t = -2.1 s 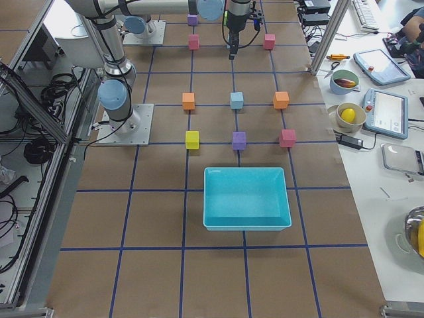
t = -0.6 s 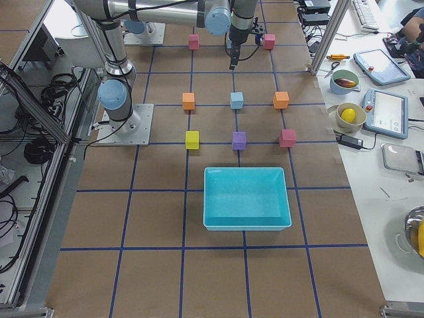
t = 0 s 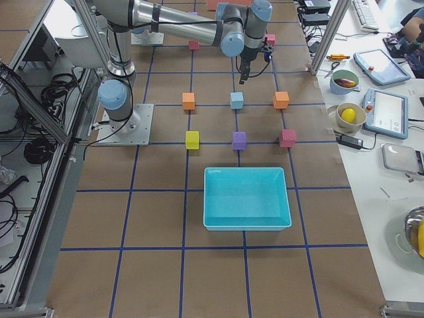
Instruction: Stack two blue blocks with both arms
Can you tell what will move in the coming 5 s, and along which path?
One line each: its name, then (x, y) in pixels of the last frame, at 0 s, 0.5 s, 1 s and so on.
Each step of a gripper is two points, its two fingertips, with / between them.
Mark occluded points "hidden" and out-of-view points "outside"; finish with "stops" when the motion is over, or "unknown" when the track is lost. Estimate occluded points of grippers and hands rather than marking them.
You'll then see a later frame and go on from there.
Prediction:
light blue block: (237, 100) (237, 100) (237, 100) (237, 100) (236, 97) (233, 88) (231, 80) (218, 69) (208, 65) (203, 67) (201, 68)
light blue block: hidden hidden hidden hidden (233, 40) hidden hidden (235, 40) (235, 38) (235, 34) (234, 30)
robot's left gripper: outside outside outside outside (235, 14)/(235, 22) (232, 31)/(232, 40) (232, 37)/(232, 44) (233, 38)/(234, 43) (236, 36)/(237, 41) (236, 33)/(237, 37) (235, 28)/(235, 32)
robot's right gripper: (241, 71)/(241, 83) (241, 82)/(240, 94) (238, 88)/(237, 101) (236, 92)/(235, 105) (237, 94)/(237, 107) (238, 98)/(237, 106) (237, 83)/(235, 92) (220, 63)/(218, 70) (206, 63)/(205, 69) (201, 65)/(200, 72) (202, 66)/(202, 73)

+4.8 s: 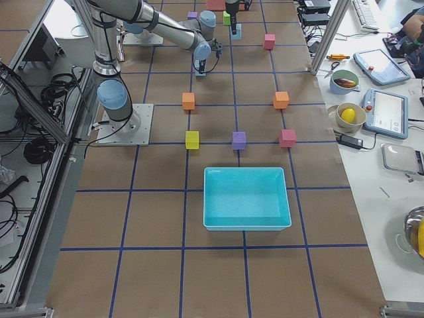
light blue block: (235, 31) (233, 29) (230, 26) (226, 29) (219, 35) (213, 42) (208, 49) (205, 55) (202, 58) stops
robot's left gripper: (235, 29)/(236, 34) (233, 25)/(233, 29) (230, 23)/(230, 28) (227, 22)/(227, 26) (220, 26)/(220, 30) (212, 36)/(212, 41) (207, 48)/(207, 52) (205, 52)/(205, 57) (201, 55)/(202, 59) (199, 57)/(200, 62) (203, 51)/(205, 60)
robot's right gripper: (202, 66)/(201, 73) (203, 67)/(202, 73) (203, 67)/(202, 74) (207, 61)/(206, 72) (217, 54)/(216, 65) (235, 57)/(236, 70) (235, 63)/(235, 76) (233, 61)/(233, 74) (233, 56)/(233, 68) (231, 50)/(232, 64) (230, 50)/(230, 64)

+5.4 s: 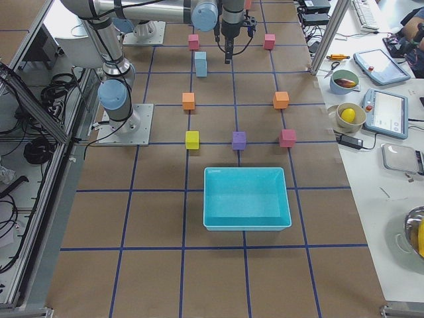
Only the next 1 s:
robot's left gripper: (219, 32)/(219, 40) outside outside

